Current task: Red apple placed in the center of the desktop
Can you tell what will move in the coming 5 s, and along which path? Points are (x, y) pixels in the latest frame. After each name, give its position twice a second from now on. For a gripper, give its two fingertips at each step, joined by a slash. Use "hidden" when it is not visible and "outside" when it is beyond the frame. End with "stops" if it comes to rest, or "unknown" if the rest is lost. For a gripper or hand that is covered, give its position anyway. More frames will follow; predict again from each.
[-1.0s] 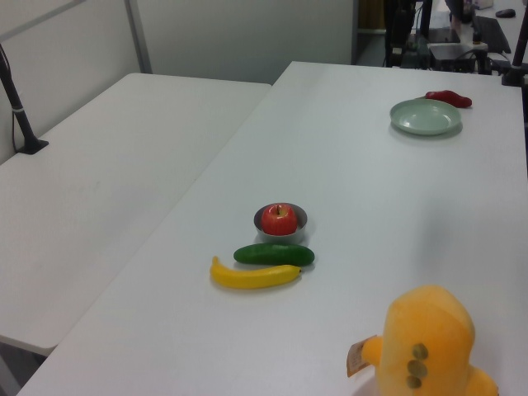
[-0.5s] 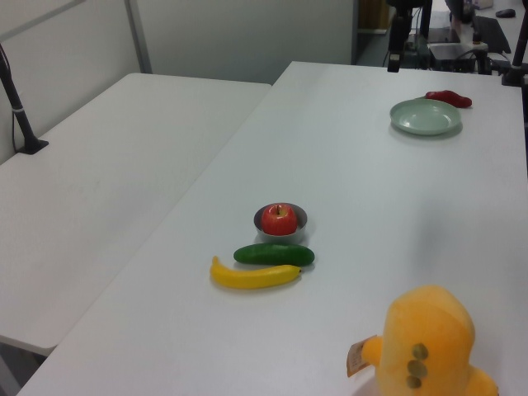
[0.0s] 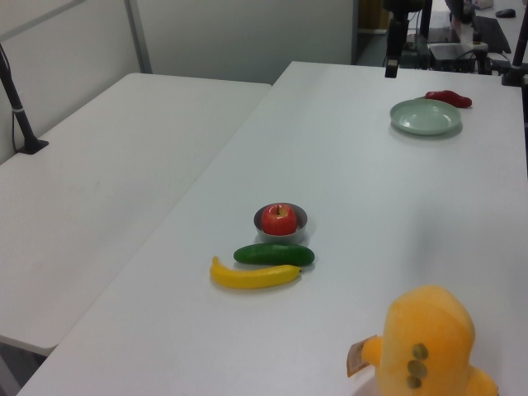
red apple: (279, 222) (279, 222) (279, 222) (279, 222) (279, 222) (279, 222) (282, 206) (291, 158) (342, 119) (398, 113) (405, 147)
gripper: (394, 65)/(390, 78) (357, 78)/(355, 92) (308, 124)/(305, 141) (290, 160)/(287, 180) (285, 193)/(282, 217) (282, 206)/(279, 231) (278, 214)/(277, 234) (287, 158)/(285, 177) (345, 103)/(340, 119) (401, 105)/(398, 120) (410, 141)/(408, 156)

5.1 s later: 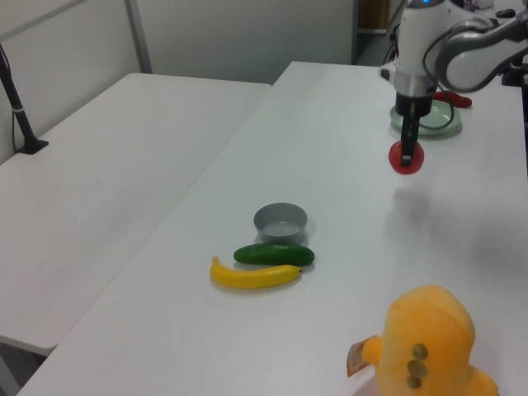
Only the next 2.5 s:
red apple: (406, 157) (401, 171) stops
gripper: (408, 151)/(406, 166) (401, 164)/(399, 180) (402, 155)/(398, 176) (393, 97)/(383, 118) (413, 41)/(402, 56) (408, 45)/(400, 57)

